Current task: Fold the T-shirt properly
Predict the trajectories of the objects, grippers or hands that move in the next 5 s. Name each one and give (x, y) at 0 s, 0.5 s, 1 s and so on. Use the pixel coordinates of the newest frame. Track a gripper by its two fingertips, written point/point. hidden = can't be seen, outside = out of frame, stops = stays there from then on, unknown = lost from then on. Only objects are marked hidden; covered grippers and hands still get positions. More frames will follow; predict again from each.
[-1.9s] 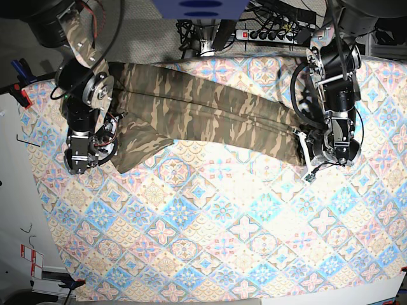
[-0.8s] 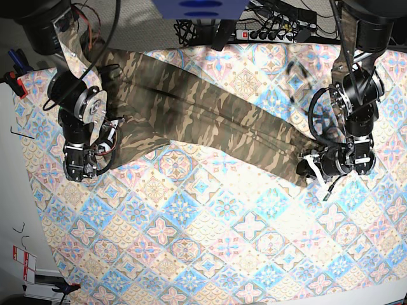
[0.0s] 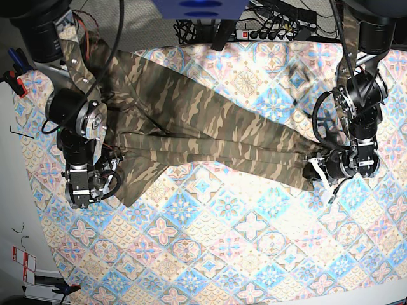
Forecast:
camouflage T-shirt: (173, 128) (174, 130) (194, 156) (193, 157) (188, 159) (197, 152) (200, 148) (200, 148) (200, 147) (210, 144) (211, 144)
left gripper: (120, 154)/(121, 152) (120, 155)/(122, 153) (166, 193)/(167, 190) (159, 194)/(160, 191) (136, 193)/(137, 190) (125, 157)/(127, 154) (129, 132)/(130, 129) (126, 129)/(128, 126) stops
right gripper: (303, 160)/(304, 157) (304, 159)/(305, 156) (329, 154)/(330, 151) (328, 156)/(329, 152) (328, 156)/(328, 152) (326, 156)/(326, 153) (325, 156)/(326, 153) (320, 166)/(323, 150) (318, 160)/(319, 145) (332, 147)/(333, 135) (347, 149)/(340, 128)

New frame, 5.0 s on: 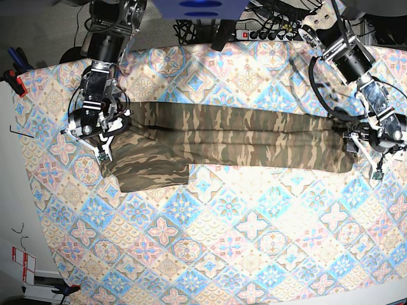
camouflage T-shirt: (211, 144) (211, 144) (211, 144) (212, 143) (212, 143) (208, 146) (199, 144) (195, 146) stops
right gripper: (347, 149)/(340, 128) (341, 143)/(340, 122) (335, 149)/(336, 127) (338, 144)/(339, 133) (335, 139)/(335, 135) (331, 148)/(331, 145) (284, 152)/(285, 149) (228, 151)/(229, 148) (233, 155)/(234, 152) (234, 144)/(235, 141) (238, 134)/(240, 132)

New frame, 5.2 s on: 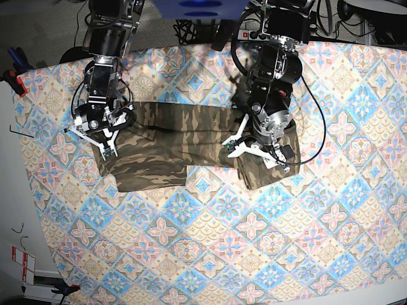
right gripper: (242, 132)/(244, 129) (244, 128)/(246, 125) (248, 130)/(250, 128) (244, 134)/(246, 131) (232, 135)/(234, 132) (230, 137)/(231, 134) (245, 132)/(247, 129) (241, 133)/(243, 130) (248, 141)/(250, 139) (243, 145)/(245, 142) (222, 146)/(224, 144)

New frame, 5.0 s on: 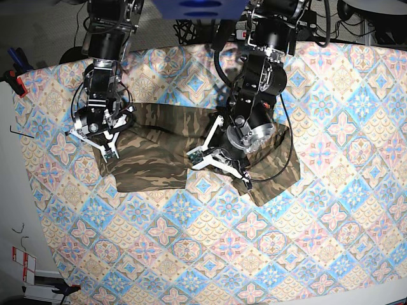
camouflage T-shirt: (196, 152) (196, 151) (196, 151) (196, 152) (196, 154) (195, 157) (181, 157) (165, 153) (160, 152) (164, 155) (171, 159)
right gripper: (222, 146)/(224, 144) (258, 149)/(260, 147) (249, 147)/(251, 145) (248, 149)/(250, 147) (253, 158)/(255, 156) (251, 165)/(252, 162) (224, 158)/(226, 155) (194, 145)/(196, 142) (179, 166)/(182, 146) (190, 191)/(191, 159) (223, 201)/(219, 173)

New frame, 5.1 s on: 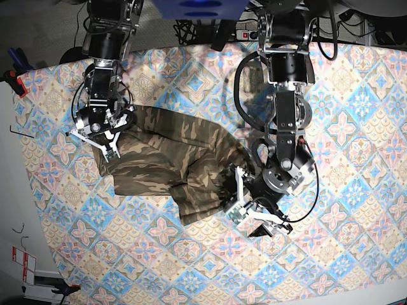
camouflage T-shirt: (173, 160) (175, 162) (177, 163) (177, 163) (177, 162) (176, 161) (175, 164) (184, 171) (189, 173) stops
right gripper: (230, 203)/(225, 175) (219, 222)/(220, 197) (213, 229)/(219, 206) (210, 229)/(220, 208) (210, 216)/(221, 197) (211, 194)/(221, 178) (222, 204)/(224, 200) (244, 211)/(244, 202) (267, 211)/(265, 189) (274, 213)/(271, 188) (273, 213)/(270, 191)

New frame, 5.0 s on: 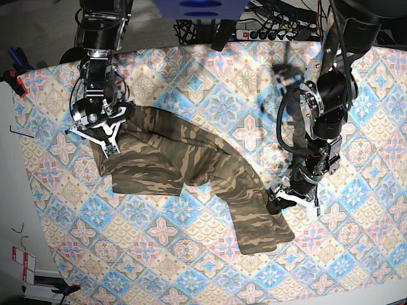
camouflage T-shirt: (189, 173) (189, 173) (189, 173) (189, 173) (192, 171) (206, 164) (192, 158) (175, 149) (178, 149) stops
right gripper: (273, 213)/(270, 191) (278, 220)/(273, 201) (265, 218)/(261, 197) (256, 213)/(254, 197) (266, 200)/(264, 195) (299, 186)/(297, 182) (262, 176)/(262, 173) (205, 146)/(207, 144) (211, 142)/(213, 140) (212, 138)/(216, 134) (200, 133)/(209, 127)

